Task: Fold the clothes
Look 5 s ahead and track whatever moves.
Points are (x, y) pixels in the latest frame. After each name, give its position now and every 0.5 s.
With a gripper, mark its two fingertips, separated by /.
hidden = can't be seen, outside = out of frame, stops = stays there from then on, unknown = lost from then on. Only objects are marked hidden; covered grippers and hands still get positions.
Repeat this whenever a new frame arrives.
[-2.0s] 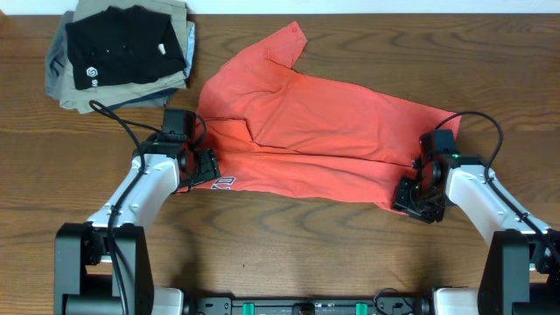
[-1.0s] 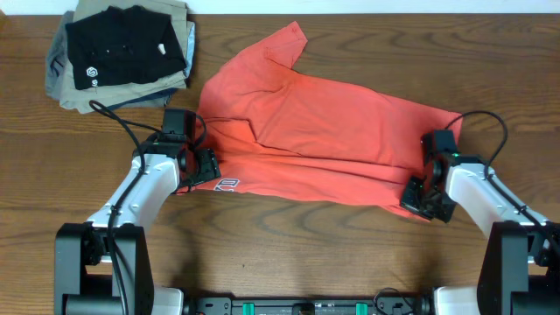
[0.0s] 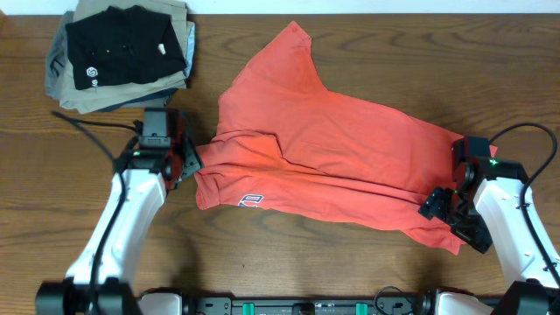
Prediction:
red t-shirt: (327, 155) (327, 155) (327, 155) (328, 155) (329, 154) (329, 154) (329, 154) (329, 154) (339, 165) stops
robot's left gripper: (163, 169)/(191, 157) (199, 173)/(224, 164) (228, 173)/(253, 169) (210, 168)/(236, 164) (186, 166)/(213, 159) (190, 153)/(218, 146) (259, 170)/(267, 170) (232, 156)/(240, 154) (190, 152)/(197, 148) (225, 141)/(232, 139) (314, 184)/(314, 185)
robot's right gripper: (433, 219)/(472, 244) (442, 201)/(473, 224) (433, 206)/(460, 223) (442, 212)/(443, 212) (443, 200)/(445, 201) (433, 197)/(462, 215) (418, 197)/(418, 197) (406, 214)/(406, 214) (418, 234)/(418, 234) (425, 216)/(430, 219) (420, 211)/(423, 213)

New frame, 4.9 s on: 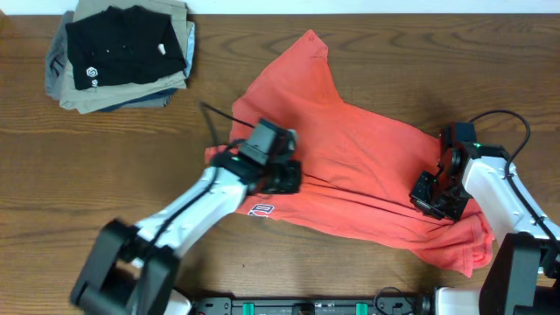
red t-shirt: (341, 168) (341, 168) (341, 167) (323, 155) (302, 146) (298, 145) (300, 147) (302, 149) stops
robot's left gripper: (303, 182)/(304, 182) (316, 194)/(317, 194) (309, 177)/(310, 177) (286, 151)/(286, 151) (238, 147)/(249, 144) (215, 155)/(245, 149) (207, 161)/(246, 153) stops
robot's right gripper: (420, 210)/(423, 213) (420, 212)/(423, 213) (420, 214)/(423, 215) (420, 216)/(423, 218) (418, 209)/(419, 210) (381, 208)/(384, 209) (376, 222)/(378, 223) (411, 229)/(411, 229) (435, 205)/(435, 205) (389, 214)/(389, 214) (388, 225)/(388, 225)

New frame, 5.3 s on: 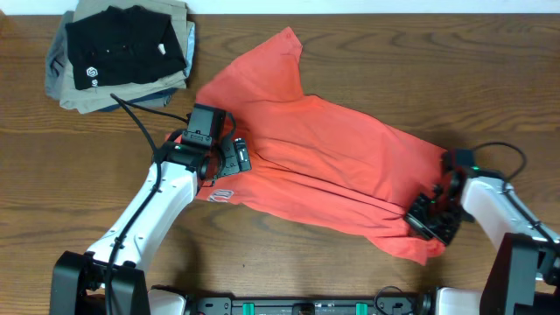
robot's left gripper: (205, 165)/(245, 157) (206, 165)/(245, 157) (224, 148)/(262, 141) (238, 150)/(276, 147) (233, 143)/(270, 141) (242, 142)/(277, 143) (241, 138)/(264, 138) (242, 144)/(262, 144) (244, 143)/(259, 143) (250, 138)/(252, 138) (257, 145)/(258, 145)
robot's right gripper: (412, 235)/(412, 235) (459, 214)/(459, 214) (443, 194)/(445, 195) (429, 190)/(432, 193) stops

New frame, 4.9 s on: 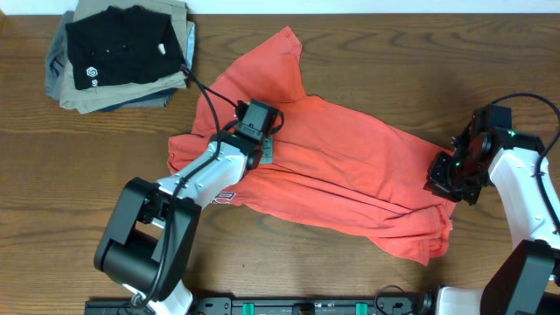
red t-shirt: (313, 157) (313, 157) (313, 157) (313, 157) (312, 157) (309, 157) (299, 161) (293, 163) (293, 163) (298, 165) (311, 170)
robot's left gripper: (255, 144)/(256, 144) (268, 147)/(269, 147) (257, 146)/(284, 150) (226, 161)/(234, 161) (208, 172)/(212, 171) (183, 181)/(184, 180) (168, 203)/(169, 202) (153, 190)/(154, 190) (202, 194)/(202, 193) (209, 198)/(210, 198) (206, 197)/(212, 195)
robot's right gripper: (426, 187)/(432, 191) (426, 188)/(432, 191) (426, 189)/(432, 193) (414, 202)/(414, 202) (361, 204)/(367, 205) (364, 230)/(369, 231) (385, 235)/(388, 236) (400, 228)/(400, 228) (372, 221)/(373, 221) (375, 233)/(375, 233) (407, 234)/(407, 234)

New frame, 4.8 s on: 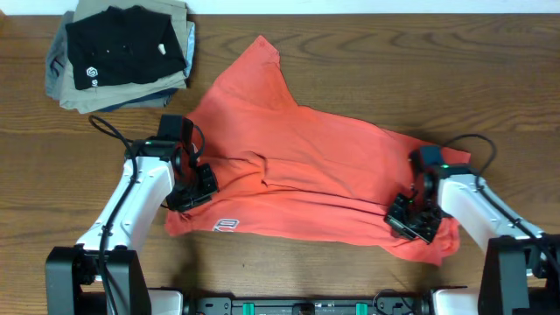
red t-shirt: (306, 168) (318, 173) stops
robot's left gripper: (208, 198)/(210, 198) (203, 194)/(216, 189) (222, 121)/(249, 115) (246, 50)/(280, 49) (260, 65)/(289, 58) (280, 75)/(307, 68) (275, 79)/(302, 70) (275, 82)/(301, 73) (278, 82)/(301, 75) (275, 89)/(298, 82) (281, 85)/(289, 83)
robot's right gripper: (394, 235)/(394, 235) (440, 215)/(440, 215) (437, 146)/(460, 162) (388, 154)/(420, 168) (385, 157)/(419, 170) stops

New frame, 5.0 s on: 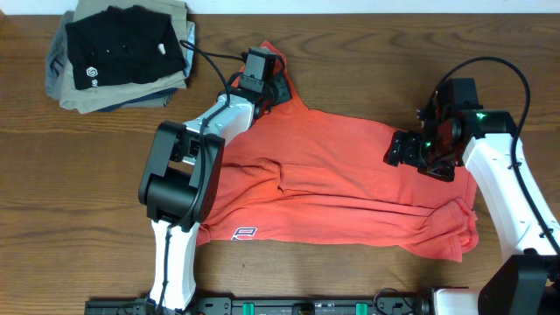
robot's left gripper: (281, 85)/(289, 83) (277, 90)/(291, 85) (266, 90)/(290, 91) (237, 64)/(262, 66) (215, 71)/(240, 76) (220, 83)/(242, 90) (221, 88)/(241, 94) (220, 96)/(240, 102) (229, 97)/(232, 98) (220, 97)/(221, 97) (214, 114)/(214, 114)
robot's right gripper: (386, 159)/(421, 170) (386, 158)/(421, 169) (386, 159)/(422, 170) (386, 160)/(422, 170) (386, 160)/(423, 171) (386, 164)/(423, 175) (387, 165)/(423, 175) (387, 165)/(423, 176) (387, 165)/(423, 176) (388, 155)/(424, 166) (398, 154)/(435, 166)

